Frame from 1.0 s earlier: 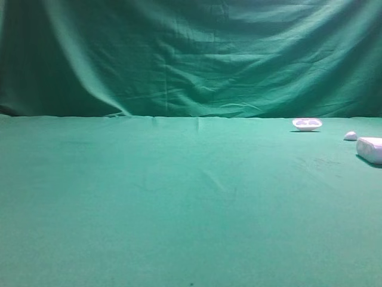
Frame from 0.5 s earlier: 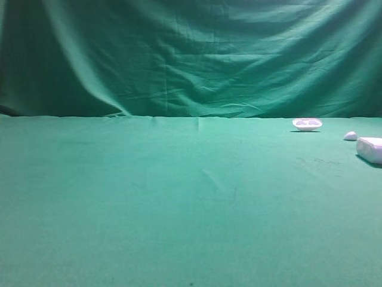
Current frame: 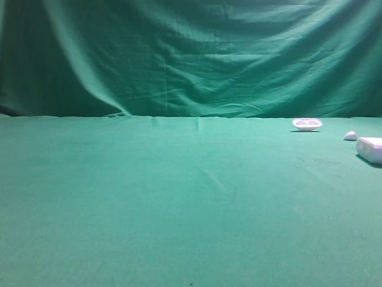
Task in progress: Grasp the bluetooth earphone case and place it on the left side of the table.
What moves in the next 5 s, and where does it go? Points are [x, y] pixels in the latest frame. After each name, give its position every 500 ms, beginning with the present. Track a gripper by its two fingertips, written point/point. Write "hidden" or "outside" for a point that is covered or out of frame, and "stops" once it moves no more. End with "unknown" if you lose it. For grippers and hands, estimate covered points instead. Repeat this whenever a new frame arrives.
white earphone case: [373, 150] [373, 150] [373, 150] [373, 150] [373, 150] [373, 150] [343, 148] [218, 138] [92, 128] [44, 139] [43, 142]
black robot gripper: outside outside outside outside outside [359, 151]/[351, 144] [336, 158]/[333, 150] [204, 147]/[220, 142] [73, 136]/[108, 133] [15, 144]/[72, 140] [12, 79]/[77, 84]

